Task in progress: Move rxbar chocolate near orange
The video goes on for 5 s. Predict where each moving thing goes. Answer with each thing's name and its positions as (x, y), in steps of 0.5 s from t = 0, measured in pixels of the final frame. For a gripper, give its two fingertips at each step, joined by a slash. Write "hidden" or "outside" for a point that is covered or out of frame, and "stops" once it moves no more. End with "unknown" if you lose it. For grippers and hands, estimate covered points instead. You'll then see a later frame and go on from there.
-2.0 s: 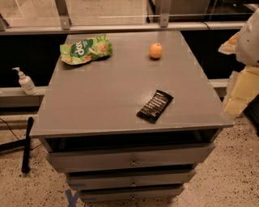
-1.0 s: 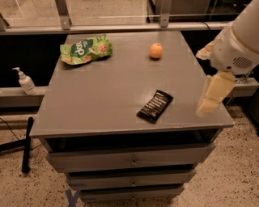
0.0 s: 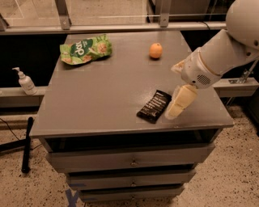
black RXBAR chocolate bar: (155, 106) (155, 106) (155, 106) (152, 104) (149, 102) (153, 99) stops
robot gripper with yellow fingers: (169, 117)/(172, 69) (162, 118)/(167, 76) (156, 119)/(162, 82) (154, 110)/(158, 89) (155, 105)/(157, 93) (161, 96)/(160, 93) (164, 92)/(163, 90) (165, 95)/(165, 92) (162, 97)/(161, 94) (159, 110)/(164, 84) (159, 117)/(167, 77)

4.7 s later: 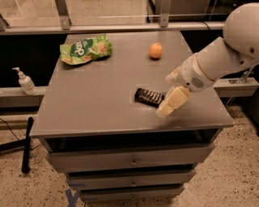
black RXBAR chocolate bar: (153, 99) (153, 99) (153, 99) (152, 99) (152, 100) (153, 100) (154, 97) (156, 91) (163, 91) stops
robot gripper with yellow fingers: (159, 115)/(166, 78) (158, 118)/(168, 76) (156, 114)/(164, 82) (155, 107)/(159, 91) (156, 105)/(157, 93) (156, 103)/(158, 94) (158, 96)/(159, 90) (160, 83)/(160, 81) (162, 69)/(162, 66) (165, 65)/(164, 63) (164, 73)/(166, 63)

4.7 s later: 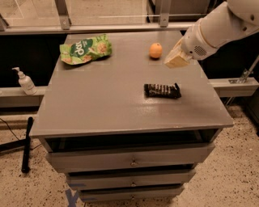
black RXBAR chocolate bar: (163, 91) (163, 91) (163, 91) (163, 91) (163, 91) (162, 91) (160, 92) (161, 90) (162, 86) (163, 79) (161, 70)
robot gripper with yellow fingers: (166, 64)/(165, 61) (164, 77)/(167, 64) (162, 91)/(169, 67) (161, 102)/(171, 68) (161, 108)/(175, 66) (160, 105)/(170, 76) (161, 97)/(164, 85) (161, 94)/(163, 85) (162, 88)/(163, 82) (163, 78)/(164, 75) (162, 67)/(163, 64)

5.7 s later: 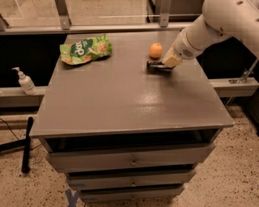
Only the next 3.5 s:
black RXBAR chocolate bar: (161, 66) (162, 65) (163, 64) (164, 62) stops
robot gripper with yellow fingers: (163, 63)/(164, 60) (165, 64)/(165, 60) (166, 65)/(166, 61) (167, 63)/(168, 59) (167, 61)/(168, 58) (167, 66)/(169, 54) (168, 78)/(172, 42) (180, 76)/(189, 37)

